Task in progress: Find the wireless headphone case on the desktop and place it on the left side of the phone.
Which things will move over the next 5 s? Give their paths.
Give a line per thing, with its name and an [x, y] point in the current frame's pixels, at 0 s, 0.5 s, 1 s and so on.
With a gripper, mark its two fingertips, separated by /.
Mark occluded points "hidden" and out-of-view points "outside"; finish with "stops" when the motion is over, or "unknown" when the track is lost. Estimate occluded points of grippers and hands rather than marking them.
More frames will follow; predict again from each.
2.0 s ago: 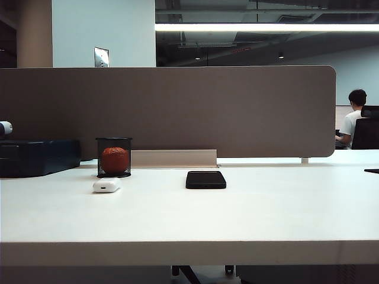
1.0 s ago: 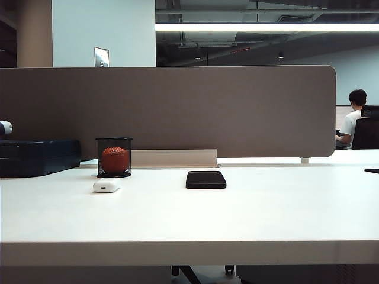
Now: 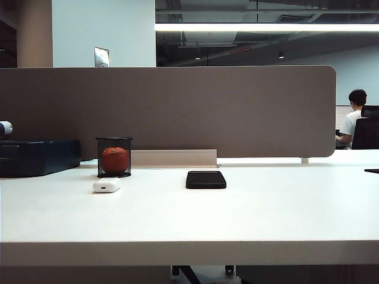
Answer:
robot's right gripper: outside outside outside outside outside outside outside outside outside outside/[123, 6] [89, 53]/[126, 74]

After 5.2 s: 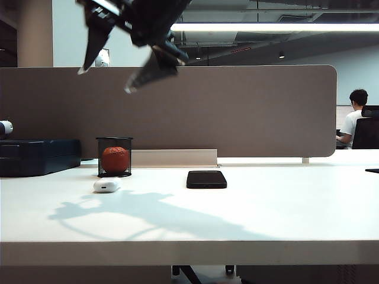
white wireless earbud case: [107, 185] [107, 185] [107, 185] [107, 185] [107, 185] [106, 185] [104, 185] [102, 185] [101, 184] [112, 173] [138, 145]
robot's right gripper: [86, 69]/[130, 88] [80, 120]/[128, 132] [77, 148]/[123, 152] [80, 159]/[125, 162] [80, 168]/[124, 170] [79, 181]/[123, 181] [75, 185]/[118, 184] [87, 187]/[112, 186] [91, 186]/[112, 185] [99, 164]/[119, 164] [128, 144]/[146, 144]

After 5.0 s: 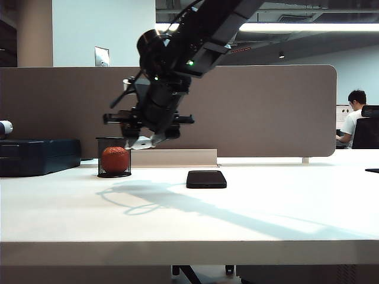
white wireless earbud case: [140, 143] [162, 147] [170, 154] [168, 166] [164, 174] [163, 177] [159, 178] stops
robot's right gripper: [131, 144]/[149, 144] [153, 147]/[171, 148] [161, 147]/[179, 150] [157, 165]/[175, 168] [154, 177]/[172, 180] [151, 177]/[174, 181] [150, 172]/[177, 177] [145, 146]/[178, 153] [180, 80]/[212, 87] [257, 18]/[276, 22] outside

